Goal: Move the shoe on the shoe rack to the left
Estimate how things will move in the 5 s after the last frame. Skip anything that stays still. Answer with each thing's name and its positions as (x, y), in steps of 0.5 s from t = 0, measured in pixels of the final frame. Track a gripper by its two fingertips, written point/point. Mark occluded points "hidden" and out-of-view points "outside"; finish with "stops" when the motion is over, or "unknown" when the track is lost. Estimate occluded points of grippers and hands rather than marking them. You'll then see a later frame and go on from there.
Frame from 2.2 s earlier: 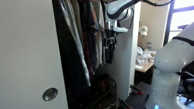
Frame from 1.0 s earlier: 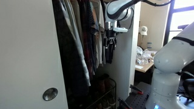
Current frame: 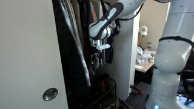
gripper: (100, 63)/(93, 66) (96, 72)/(90, 76) (96, 74)/(89, 78) (96, 80)/(90, 83) (93, 87)/(88, 91) (92, 91)/(86, 95) (91, 95)/(87, 97) (90, 95)/(89, 95) (90, 95)/(90, 95) (88, 95)/(87, 95) (82, 95)/(82, 96)

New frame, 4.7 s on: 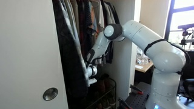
dark shoe: (93, 94) (93, 94) (93, 94) (88, 96) (84, 98) (81, 101) (80, 102) stops
gripper: (84, 95)/(84, 95) (82, 97)/(81, 97) (82, 100)/(81, 100) (78, 101)/(78, 101) (77, 102)/(77, 103) (76, 108)/(75, 108) outside (72, 107)/(72, 107) (72, 105)/(67, 106) (78, 102)/(69, 104) (89, 94)/(82, 98)

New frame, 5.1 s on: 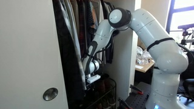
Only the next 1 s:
gripper: (92, 93)/(85, 98) (105, 86)/(102, 92) (105, 76)/(101, 81)

